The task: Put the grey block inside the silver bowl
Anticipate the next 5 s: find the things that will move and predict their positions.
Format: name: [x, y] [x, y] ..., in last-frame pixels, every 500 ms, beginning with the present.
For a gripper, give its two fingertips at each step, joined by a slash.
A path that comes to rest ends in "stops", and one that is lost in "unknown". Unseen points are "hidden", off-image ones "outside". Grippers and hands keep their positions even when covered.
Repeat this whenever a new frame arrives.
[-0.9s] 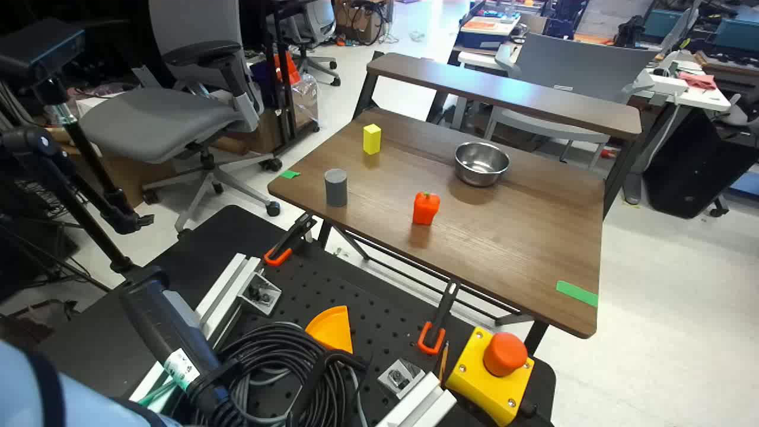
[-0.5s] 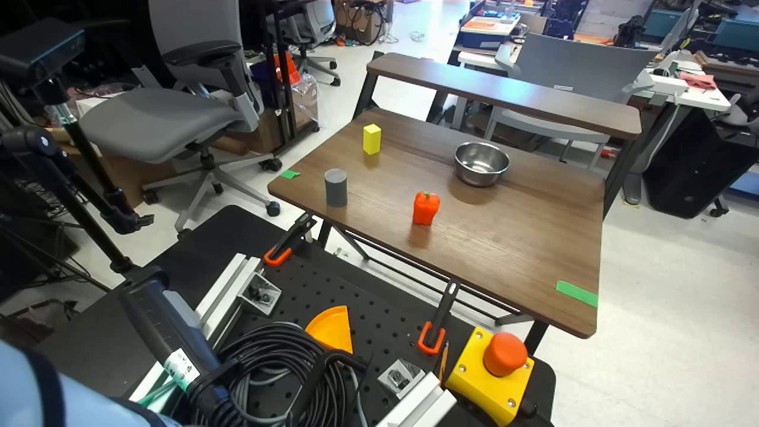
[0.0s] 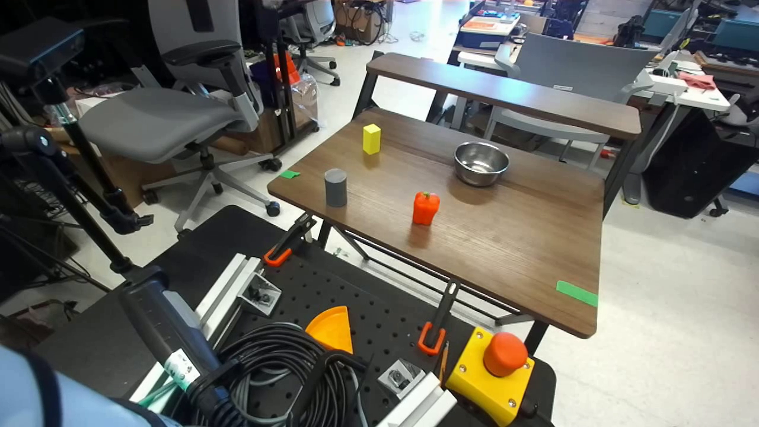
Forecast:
grey cylindrical block: [336, 187] [336, 187] [336, 187] [336, 187] [335, 187] [335, 183] [354, 145] [399, 111] [454, 116] [489, 125] [484, 143]
black robot gripper: [232, 46]/[268, 47] [281, 104]/[325, 117] [313, 137]/[354, 153] [319, 154]/[355, 168] [319, 168]/[350, 180] [325, 172]/[347, 183] [346, 140]/[363, 150] [391, 109]/[406, 119] [447, 113]/[461, 124] [483, 122]/[496, 132] [478, 139]/[489, 148]

